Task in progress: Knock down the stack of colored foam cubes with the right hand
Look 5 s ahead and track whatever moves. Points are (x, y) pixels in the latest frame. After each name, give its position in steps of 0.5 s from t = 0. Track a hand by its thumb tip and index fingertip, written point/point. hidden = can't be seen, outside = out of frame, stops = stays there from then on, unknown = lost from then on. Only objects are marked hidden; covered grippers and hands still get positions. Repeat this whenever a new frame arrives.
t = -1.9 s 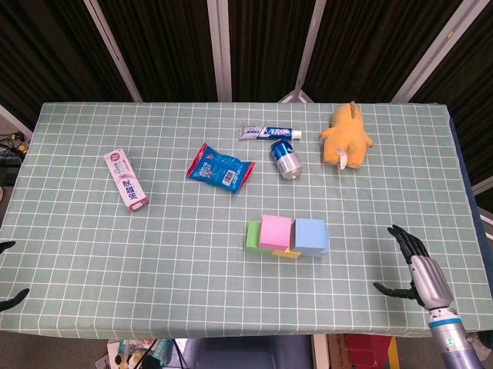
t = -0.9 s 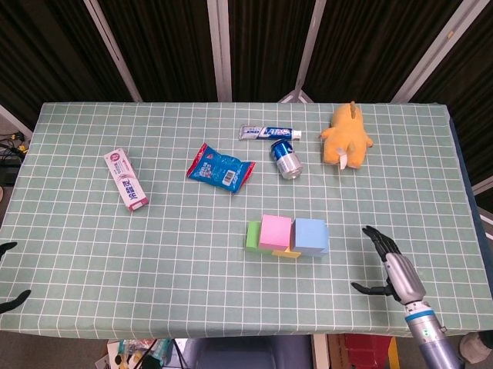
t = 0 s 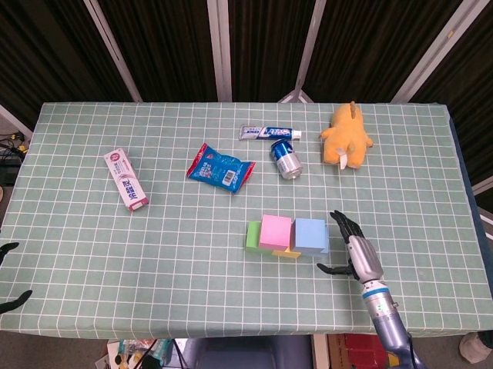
light blue foam cube: (309, 235) (309, 235) (308, 236) (307, 223) (310, 213) (316, 219) stops
light blue foam cube: (314, 240) (314, 240) (314, 241) (325, 230) (348, 215) (376, 210) (380, 233) (384, 247) (377, 245) stops
right robot hand: (317, 264)/(330, 213) (310, 256)/(324, 207) (310, 257)/(321, 214) (320, 245)/(333, 206) (341, 229)/(359, 194) (369, 224)/(390, 189) (374, 247)/(393, 208) (379, 262)/(399, 214) (350, 258)/(368, 204) (319, 266)/(334, 209) (310, 282)/(322, 227)

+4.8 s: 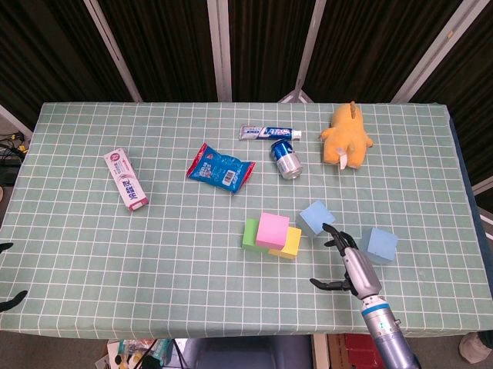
pink foam cube: (272, 231) (272, 231) (272, 231) (266, 227) (263, 226) (262, 224) (258, 230) (262, 229) (267, 211) (270, 183) (271, 181)
green foam cube: (257, 236) (257, 236) (257, 236) (252, 235) (248, 238) (248, 238) (245, 244) stops
yellow foam cube: (285, 242) (285, 242) (285, 242) (280, 234) (277, 229) (277, 226) (271, 230) (278, 234) (296, 225) (326, 207) (349, 198)
light blue foam cube: (316, 219) (316, 219) (311, 217) (307, 208) (306, 201) (308, 190) (307, 191) (307, 191) (309, 191) stops
right robot hand: (310, 280)/(323, 224) (310, 286)/(321, 232) (297, 282)/(307, 230) (280, 264)/(291, 214) (270, 254)/(280, 205) (270, 243)/(279, 194) (261, 251)/(265, 204) (271, 250)/(274, 214) (288, 239)/(294, 208) (317, 221)/(328, 191) (340, 212)/(352, 182)

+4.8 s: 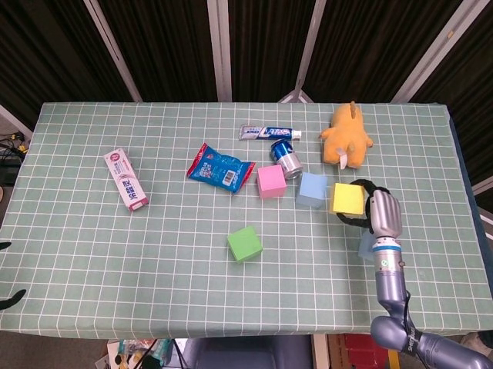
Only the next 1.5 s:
yellow foam cube: (347, 199) (354, 197) stops
right robot hand: (337, 214)/(350, 183) (344, 210)/(357, 181) (353, 215)/(371, 167) (375, 225)/(401, 174)

